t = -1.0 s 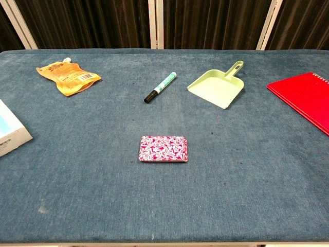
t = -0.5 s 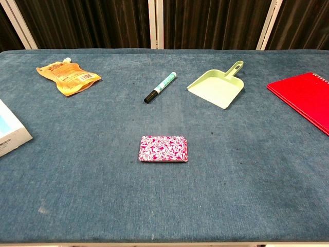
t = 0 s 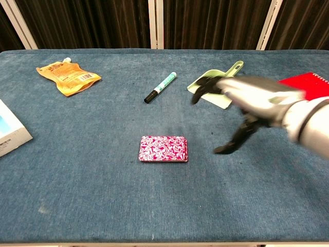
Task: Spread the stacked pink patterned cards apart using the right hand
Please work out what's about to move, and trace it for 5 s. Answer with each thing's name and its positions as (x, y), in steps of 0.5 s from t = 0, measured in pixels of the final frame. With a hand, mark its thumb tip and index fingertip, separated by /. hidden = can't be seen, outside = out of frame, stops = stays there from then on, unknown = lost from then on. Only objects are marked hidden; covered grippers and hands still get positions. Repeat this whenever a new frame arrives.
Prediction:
pink patterned card packet: (163, 148) (163, 148) (163, 148) (165, 146) (176, 130) (207, 117) (217, 123) (214, 123) hidden hidden hidden
right robot hand: (215, 151)/(194, 102) (173, 164)/(159, 128) (168, 164)/(158, 135) (168, 161)/(160, 134) (180, 146)/(172, 118) (211, 131)/(202, 107) (221, 134)/(210, 113) (214, 141)/(196, 105) (176, 165)/(160, 134) (170, 162)/(157, 133) (170, 163)/(158, 135)

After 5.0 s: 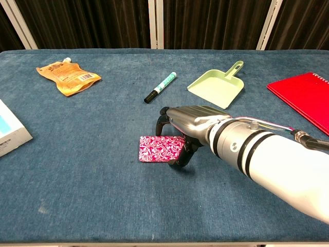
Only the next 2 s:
pink patterned card packet: (163, 149) (162, 148) (170, 145) (211, 136) (239, 147)
right robot hand: (170, 163)/(158, 135) (168, 162)/(158, 136) (177, 158)/(165, 132) (219, 151)/(205, 123) (248, 162)/(230, 133)

